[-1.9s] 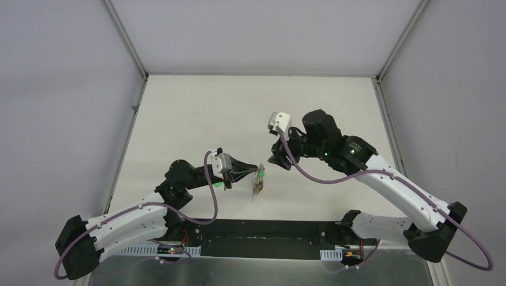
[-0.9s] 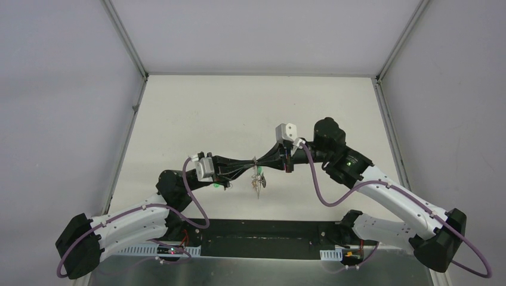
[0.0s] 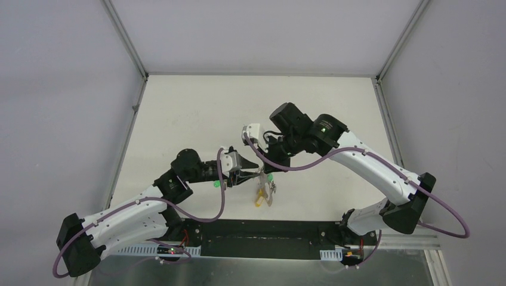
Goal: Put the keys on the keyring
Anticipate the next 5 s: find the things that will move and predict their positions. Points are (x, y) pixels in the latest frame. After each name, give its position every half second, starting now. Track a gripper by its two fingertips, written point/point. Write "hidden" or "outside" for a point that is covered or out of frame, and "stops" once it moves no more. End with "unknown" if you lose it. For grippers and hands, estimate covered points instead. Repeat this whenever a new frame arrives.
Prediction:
robot's left gripper: (259, 166)/(260, 172) (264, 170)/(264, 174) (267, 173)/(267, 176) (266, 173)/(266, 173) (261, 169)/(261, 169) (258, 166)/(258, 166) (258, 166)/(258, 166) (258, 166)/(258, 166) (250, 160)/(252, 169) (263, 164)/(264, 171) (264, 173)/(264, 173)
robot's right gripper: (265, 171)/(265, 171) (266, 172)/(266, 172) (267, 173)/(267, 173) (264, 177)/(266, 166) (266, 166)/(267, 153) (261, 166)/(261, 160) (261, 170)/(260, 161) (258, 166)/(258, 164) (260, 167)/(260, 166) (261, 170)/(261, 170) (263, 172)/(263, 172)

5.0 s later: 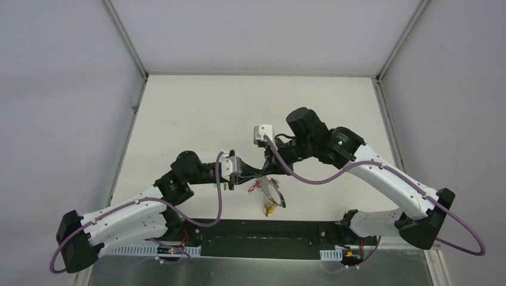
metal keyring with tagged keys: (270, 192) (270, 183) (270, 183) (270, 182) (268, 182) (266, 181) (266, 181) (249, 183) (249, 184) stops
robot's left gripper: (263, 172)/(263, 172) (260, 169)/(260, 169) (258, 168)/(258, 168) (258, 167)/(258, 167) (256, 167)/(256, 167) (256, 165)/(256, 165) (255, 165)/(255, 165) (255, 161)/(255, 161) (255, 160)/(255, 160) (254, 161)/(254, 161) (251, 165)/(251, 165)
robot's right gripper: (263, 172)/(263, 172) (263, 169)/(263, 163) (257, 169)/(257, 163) (257, 166)/(257, 166) (259, 172)/(259, 158) (262, 168)/(263, 158) (260, 167)/(261, 161) (254, 169)/(255, 166) (253, 167)/(254, 163) (253, 165)/(253, 165) (254, 169)/(254, 169)

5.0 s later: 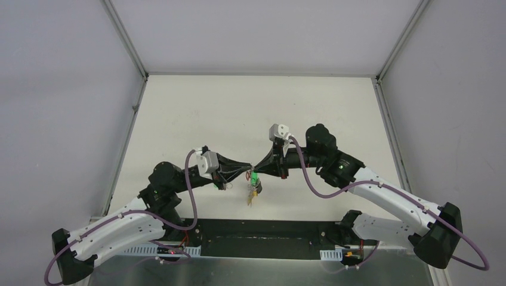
metal keyring with tagged keys: (253, 185) (251, 187) (253, 188) (253, 188) (253, 188) (253, 188) (254, 189) (254, 189) (254, 188) (255, 189) (260, 193)
robot's left gripper: (251, 165)/(251, 165) (252, 165)/(253, 170) (254, 167)/(255, 168) (251, 166)/(253, 173) (250, 164)/(252, 171) (249, 164)/(251, 171) (254, 171)/(254, 171) (254, 171)/(254, 171) (254, 171)/(254, 171) (246, 156)/(252, 179) (220, 154)/(240, 160)
robot's right gripper: (254, 169)/(254, 169) (254, 170)/(254, 170) (256, 172)/(256, 172) (255, 172)/(255, 172) (255, 172)/(255, 172) (255, 173)/(255, 172) (256, 172)/(256, 172) (255, 175)/(256, 169) (255, 172)/(255, 171) (256, 173)/(256, 173) (263, 179)/(263, 178)

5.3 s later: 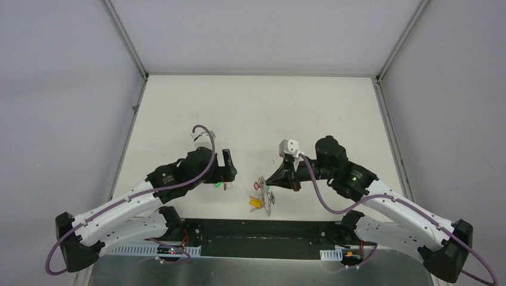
single key with green tag: (221, 182) (221, 182) (221, 182) (221, 182) (219, 181) hidden (226, 174) (236, 180) (249, 188) hidden hidden
robot's left gripper: (214, 170)/(236, 170) (217, 173)/(239, 172) (221, 174)/(235, 173) (220, 176)/(228, 176) (223, 176)/(224, 176) (222, 170)/(222, 170) (221, 157)/(221, 157) (237, 175)/(237, 175) (251, 185)/(251, 185) (259, 187)/(259, 187) (261, 189)/(261, 189)
robot's right gripper: (266, 182)/(266, 182) (267, 186)/(267, 186) (267, 186)/(267, 186) (266, 186)/(266, 185) (266, 186)/(266, 186) (266, 186)/(266, 186) (263, 184)/(263, 184) (263, 188)/(263, 187) (262, 190)/(262, 190) stops

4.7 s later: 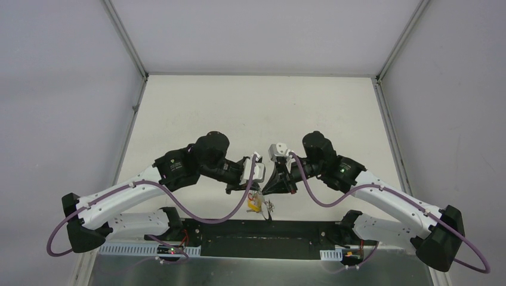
robot's right gripper: (262, 192)/(262, 192) (262, 192)/(262, 192) (262, 192)/(262, 191) (262, 192)/(262, 191) (261, 189)/(261, 189) (260, 183)/(260, 183) (260, 183)/(260, 182) (261, 183)/(261, 182) (261, 182)/(261, 182) (261, 181)/(261, 181) (261, 186)/(261, 175)

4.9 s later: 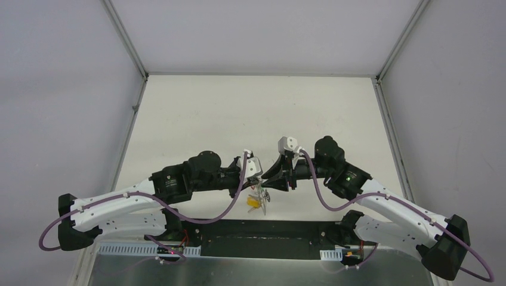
robot's left gripper: (259, 180)/(259, 180) (254, 181)/(254, 181) (251, 182)/(251, 182) (251, 182)/(251, 182) (242, 177)/(244, 184) (246, 179)/(247, 184) (251, 184)/(251, 184) (253, 186)/(253, 186) (252, 184)/(253, 188) (253, 180)/(254, 184) (252, 178)/(252, 179)
robot's right gripper: (261, 184)/(261, 178) (258, 181)/(258, 170) (252, 181)/(252, 176) stops

